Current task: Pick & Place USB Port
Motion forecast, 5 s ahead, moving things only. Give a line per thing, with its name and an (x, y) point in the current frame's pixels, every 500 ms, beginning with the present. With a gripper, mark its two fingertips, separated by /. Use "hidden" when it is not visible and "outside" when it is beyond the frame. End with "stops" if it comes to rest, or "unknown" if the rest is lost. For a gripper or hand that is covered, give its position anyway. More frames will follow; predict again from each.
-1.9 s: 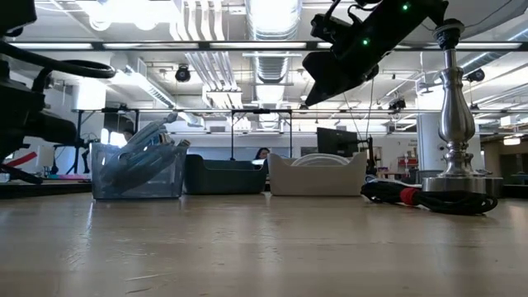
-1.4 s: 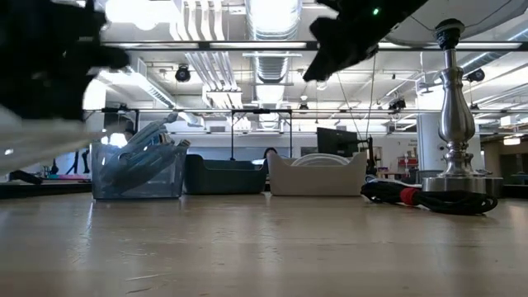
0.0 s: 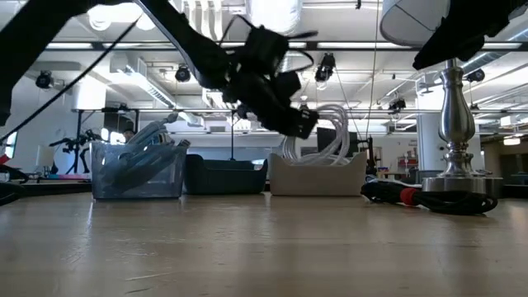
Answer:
white coiled cable: (316, 139) (313, 150) (311, 156) (314, 160) stops
robot's left gripper: (293, 130)/(297, 132) (295, 149)/(301, 152) (288, 139)/(298, 145) (286, 142)/(295, 150) (273, 124)/(277, 121) (176, 83)/(165, 73) (17, 76)/outside outside outside outside outside
robot's right gripper: (417, 62)/(416, 67) (425, 75)/(423, 78) (424, 73)/(422, 76) (423, 71)/(421, 75) (423, 71)/(421, 75) (422, 71)/(421, 75) (422, 71)/(421, 75) (423, 67)/(421, 72) (422, 64)/(419, 69) stops

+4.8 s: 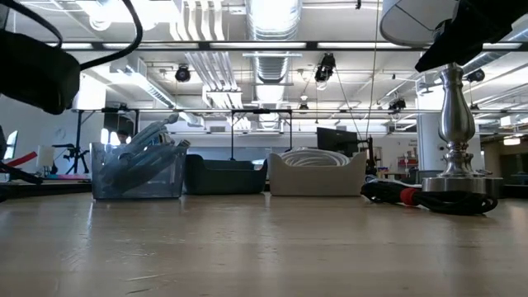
loosely looped black cable: (2, 195) (21, 177) (63, 150) (189, 96) (229, 105) (223, 133) (221, 151) (221, 155) stops
robot's left gripper: outside outside (47, 98)/(46, 97) (240, 40)/(240, 40) (234, 75)/(235, 75) (226, 115)/(227, 116) (219, 129)/(221, 131) (224, 131)/(226, 132) (226, 125)/(233, 129) (235, 116)/(244, 119) (252, 116)/(261, 113)

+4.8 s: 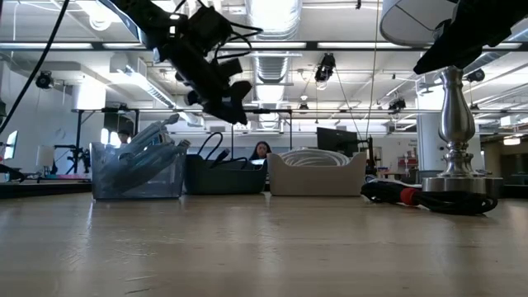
black cable with red strap: (428, 198) (428, 198) (428, 198) (428, 198) (425, 197) (426, 195) (431, 190) (422, 154) (402, 99) (388, 64) (381, 61)
robot's left gripper: (235, 122)/(245, 123) (272, 97)/(280, 88) (279, 90)/(287, 80) (280, 89)/(287, 78) (279, 89)/(287, 79) (279, 91)/(286, 80) (282, 88)/(289, 76) (296, 63)/(298, 45) (329, 69)/(331, 48) (353, 53)/(357, 29) (353, 46)/(358, 24)
robot's right gripper: (420, 66)/(417, 71) (414, 72)/(412, 77) (412, 91)/(411, 98) (392, 141)/(393, 146) (384, 184)/(389, 185) (371, 203)/(374, 202) (385, 190)/(385, 190) (381, 140)/(381, 140) (359, 37)/(359, 37) (356, 31)/(356, 31) (347, 20)/(347, 20)

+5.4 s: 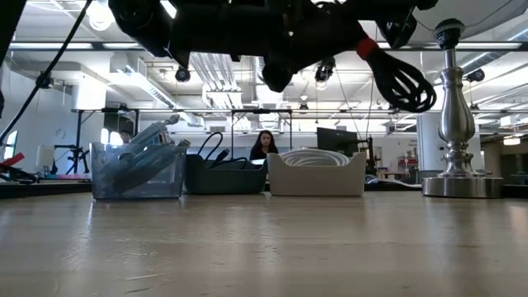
loosely looped black cable: (221, 158) (221, 158) (221, 158) (221, 158) (221, 158) (221, 158) (221, 158) (222, 162) (224, 170) hidden hidden
black cable with red strap: (376, 58) (375, 63) (369, 79) (319, 93) (269, 106) (235, 107) (223, 106) (216, 134) (223, 161) (232, 166) (233, 166)
robot's left gripper: (354, 41)/(357, 31) (354, 43)/(354, 41) (352, 57)/(352, 55) (342, 83)/(343, 82) (275, 74)/(276, 73) (229, 102)/(230, 102) (215, 79)/(216, 79) (219, 131)/(220, 131) (219, 155)/(221, 156) (223, 135)/(230, 141) (233, 124)/(240, 130)
robot's right gripper: (342, 13)/(342, 13) (343, 16)/(343, 16) (350, 28)/(349, 33) (358, 21)/(355, 33) (367, 31)/(365, 42) (366, 28)/(363, 40) (366, 28)/(363, 40) (366, 29)/(363, 40) (366, 29)/(363, 39) (366, 29)/(363, 40) (400, 78)/(398, 86)

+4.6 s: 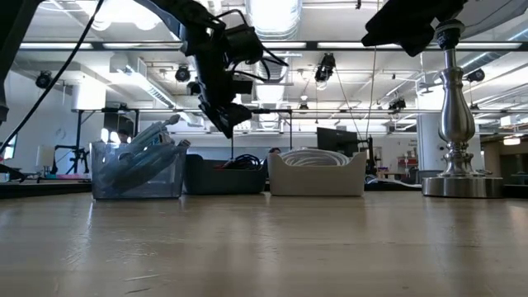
black bundled cable: hidden hidden hidden hidden hidden hidden (500, 118) (461, 100) (413, 78) (381, 63) (381, 69)
robot's left gripper: (221, 130)/(229, 137) (238, 119)/(246, 123) (261, 100)/(269, 103) (263, 98)/(272, 101) (265, 97)/(274, 99) (266, 97)/(275, 99) (299, 93)/(307, 88) (330, 76)/(336, 64) (345, 74)/(353, 58) (378, 76)/(391, 61) (376, 74)/(385, 65)
robot's right gripper: (368, 30)/(364, 41) (409, 89)/(408, 96) (518, 151)/(526, 153) outside outside outside (497, 133)/(494, 134) (390, 28)/(391, 30) (361, 22)/(363, 25) (357, 31)/(360, 33) (357, 31)/(360, 34)

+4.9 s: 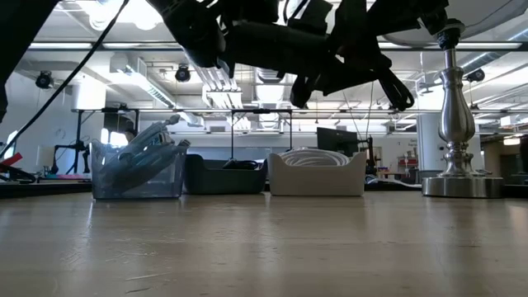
black bundled cable: (380, 66) (382, 81) (352, 109) (285, 122) (218, 134) (215, 153) (224, 169) stops
robot's left gripper: (374, 76)/(386, 64) (378, 80)/(383, 76) (352, 115)/(357, 113) (255, 97)/(259, 98) (220, 132)/(223, 134) (209, 146)/(214, 150) (214, 133)/(223, 136) (218, 44)/(225, 39) (167, 40)/(167, 33) (137, 50)/(135, 42) (132, 46)/(130, 38)
robot's right gripper: (357, 31)/(360, 33) (358, 38)/(361, 40) (359, 37)/(364, 41) (359, 39)/(364, 42) (359, 40)/(363, 44) (360, 42)/(364, 45) (360, 35)/(363, 38) (399, 42)/(396, 47) outside outside outside

